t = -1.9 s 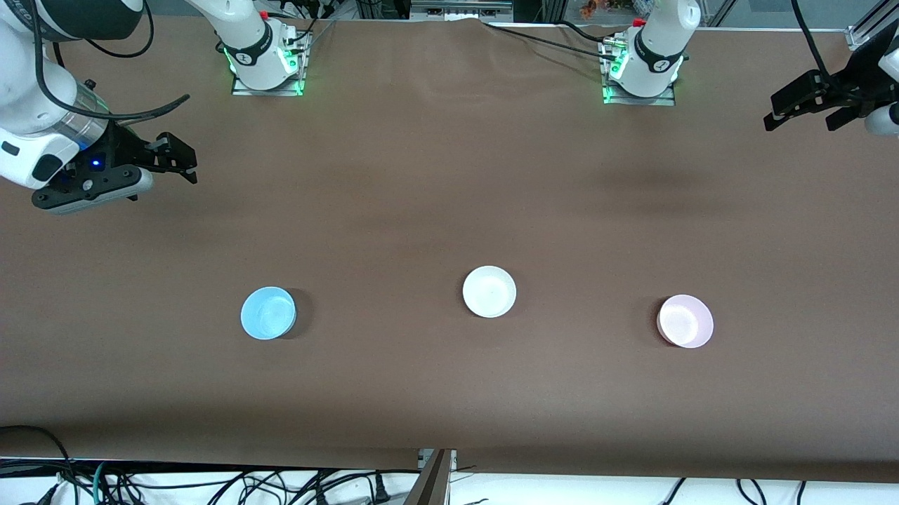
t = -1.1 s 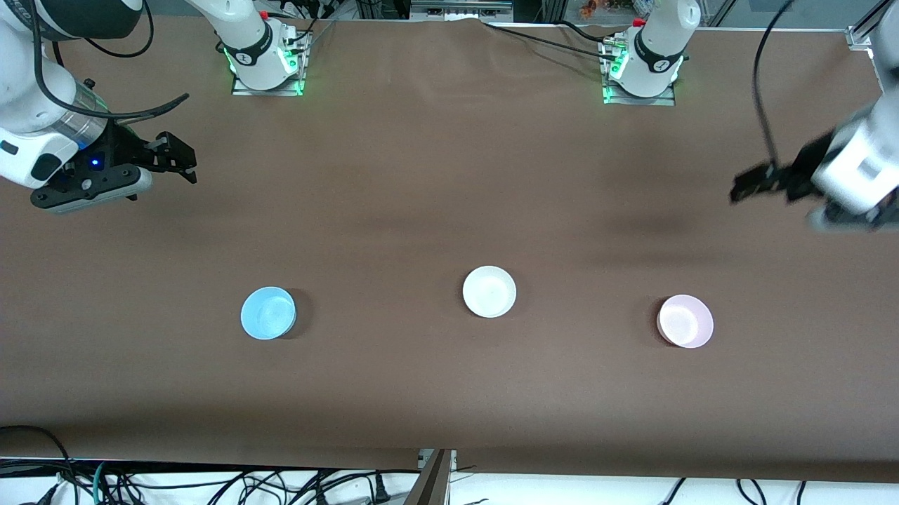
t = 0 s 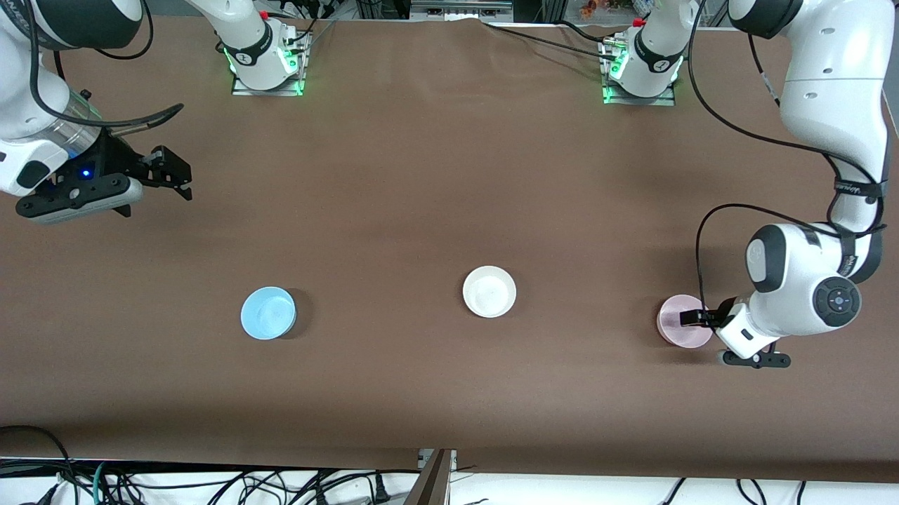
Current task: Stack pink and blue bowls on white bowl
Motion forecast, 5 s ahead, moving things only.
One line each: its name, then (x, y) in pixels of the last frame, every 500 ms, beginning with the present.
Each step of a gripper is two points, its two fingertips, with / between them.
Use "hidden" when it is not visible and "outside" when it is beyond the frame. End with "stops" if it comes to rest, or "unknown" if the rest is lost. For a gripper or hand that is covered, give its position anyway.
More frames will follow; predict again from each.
pink bowl: (685, 321) (685, 321) (685, 321) (666, 318) (620, 311) (574, 304) (517, 286) (492, 286) (492, 297) stops
blue bowl: (268, 313) (268, 313) (268, 313) (268, 313) (268, 313) (268, 313) (268, 313) (268, 313) (277, 312) (304, 308) (337, 303)
robot's left gripper: (683, 321)/(722, 323) (679, 326)/(716, 330) (688, 325)/(724, 331) (697, 328)/(708, 329) (687, 327)/(689, 327) (608, 300)/(610, 299) (531, 267)/(532, 266) (506, 265)/(507, 264) (508, 280)/(509, 279) (506, 288)/(508, 285) (514, 308)/(530, 285)
robot's right gripper: (130, 212)/(186, 197) (123, 212)/(178, 199) (124, 208)/(178, 195) (137, 219)/(188, 207) (144, 233)/(193, 221) (180, 284)/(224, 274) (213, 315)/(249, 306) (242, 318)/(253, 316) (250, 318)/(252, 318) (285, 308)/(287, 308) (289, 308)/(290, 308)

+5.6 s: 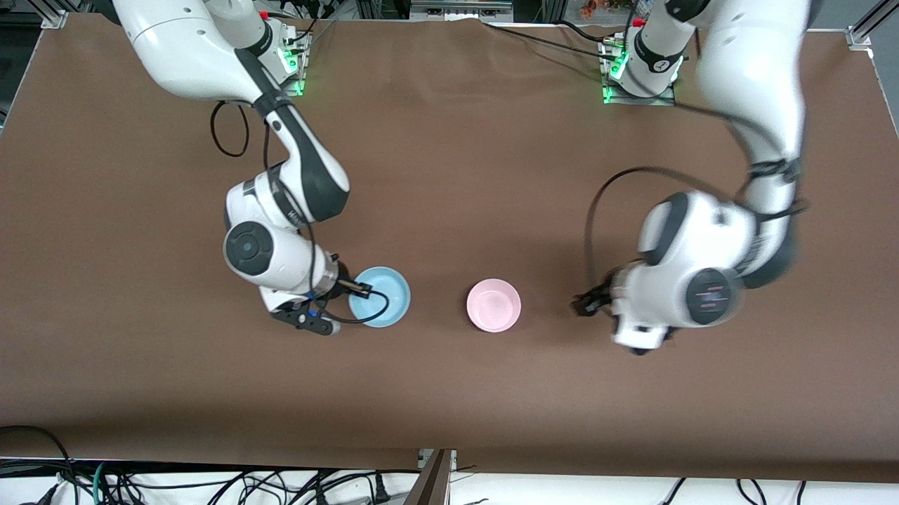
blue bowl: (379, 296) (451, 299) (498, 308) (499, 303) (493, 304) stops
robot's left gripper: (583, 296)/(619, 272) (742, 261)/(798, 258) (757, 255)/(814, 256) (740, 230)/(795, 232) stops
robot's right gripper: (358, 290)/(360, 291) (439, 290)/(440, 291) (482, 300)/(483, 301) (483, 296)/(484, 297) (473, 298)/(474, 299) (471, 298)/(473, 299) (472, 296)/(474, 296) (470, 295)/(471, 295) (466, 296)/(475, 299) (458, 294)/(482, 303) (413, 304)/(452, 315)

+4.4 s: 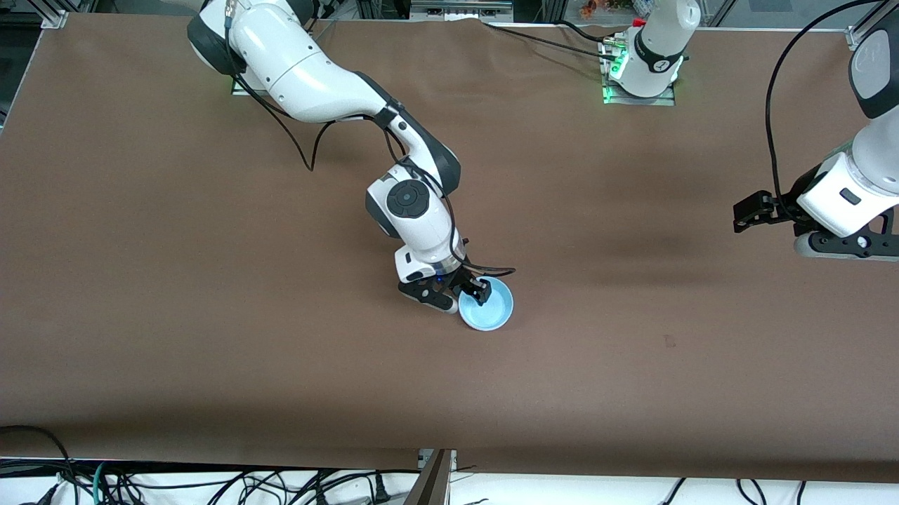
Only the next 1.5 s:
robot's right gripper: (458, 294)/(481, 303) (424, 302)/(462, 313) (313, 291)/(358, 296) (204, 213)/(256, 210)

